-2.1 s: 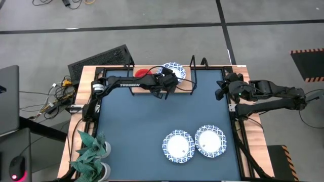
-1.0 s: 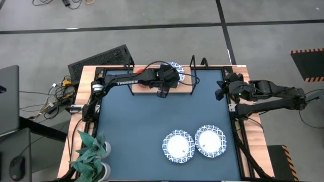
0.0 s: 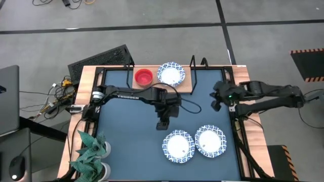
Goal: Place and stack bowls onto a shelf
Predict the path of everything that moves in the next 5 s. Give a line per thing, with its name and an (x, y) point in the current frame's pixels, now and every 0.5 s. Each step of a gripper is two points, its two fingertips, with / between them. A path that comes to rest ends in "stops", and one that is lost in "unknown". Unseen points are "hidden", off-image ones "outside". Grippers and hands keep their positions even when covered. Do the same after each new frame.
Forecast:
blue-patterned white bowl: (178, 146) (178, 146) (178, 146) (178, 146) (178, 146) (178, 146) (178, 146) (177, 141) (177, 109) (175, 68) (173, 68)
robot's left gripper: (169, 122)/(168, 127) (159, 124)/(158, 129) (155, 111)/(153, 118) (162, 114)/(162, 120) (165, 118)/(167, 123) (167, 126)/(170, 131) (169, 133)/(172, 138) (170, 136)/(170, 136) (171, 101)/(171, 101) (164, 60)/(164, 60) (164, 65)/(164, 65)
robot's right gripper: (209, 95)/(210, 94) (204, 120)/(205, 120) (206, 136)/(206, 135) (206, 137)/(206, 136) (207, 137)/(207, 137) (207, 137)/(207, 137) (206, 137)/(207, 136) (206, 137)/(207, 136) (206, 135)/(206, 135) stops

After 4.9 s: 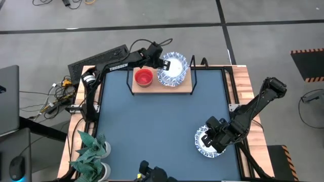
blue-patterned white bowl: (173, 67) (174, 71) (174, 75) (175, 77) stops
blue-patterned white bowl: (211, 141) (211, 141) (211, 141) (211, 141) (211, 141) (210, 141) (205, 140) (193, 137) (188, 136) stops
blue-patterned white bowl: (171, 74) (172, 76) (173, 77) stops
robot's left gripper: (164, 64)/(164, 64) (166, 68)/(166, 68) (165, 71)/(165, 71) (164, 70)/(167, 72) (166, 67)/(170, 68) (175, 65)/(178, 68) (170, 69)/(172, 74) (153, 70)/(156, 76) (165, 95)/(168, 101) (168, 112)/(171, 116) (171, 122)/(174, 126)
robot's right gripper: (205, 133)/(206, 133) (206, 133)/(206, 132) (207, 132)/(207, 132) (207, 131)/(207, 131) (207, 132)/(207, 131) (214, 138)/(214, 138) (190, 138)/(190, 138) (176, 126)/(176, 125) (202, 122)/(202, 122) (204, 124)/(205, 124) (204, 125)/(204, 124)

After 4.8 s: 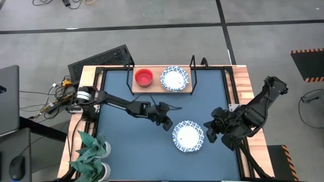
blue-patterned white bowl: (188, 136) (188, 136) (188, 135) (187, 116) (182, 86) (179, 79) (176, 72) (176, 74) (175, 76) stops
robot's left gripper: (169, 118)/(172, 122) (174, 128)/(177, 131) (177, 131)/(177, 132) (177, 117)/(177, 117) (168, 81)/(168, 81) (162, 74)/(162, 74) (166, 77)/(166, 77) (166, 79)/(166, 79) (165, 78)/(168, 77) (165, 76)/(169, 75) (167, 69)/(169, 69)
robot's right gripper: (204, 124)/(204, 124) (204, 125)/(204, 125) (204, 125)/(204, 125) (205, 124)/(205, 124) (205, 121)/(205, 121) (205, 120)/(206, 120) (206, 120)/(206, 119) (207, 119)/(207, 119) (207, 119)/(207, 118) (207, 119)/(207, 118) (204, 103)/(205, 103)

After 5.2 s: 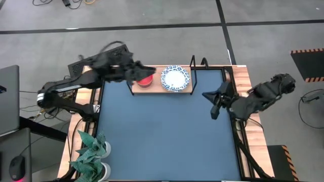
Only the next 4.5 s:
robot's left gripper: (157, 68)/(156, 70) (121, 93)/(113, 100) (106, 98)/(98, 105) (118, 106)/(113, 112) (124, 110)/(120, 115) (128, 110)/(125, 114) (128, 114)/(126, 118) (125, 119)/(122, 123) stops
robot's right gripper: (203, 94)/(204, 93) (209, 86)/(209, 85) (230, 75)/(230, 74) (211, 91)/(211, 90) (206, 92)/(206, 91) stops

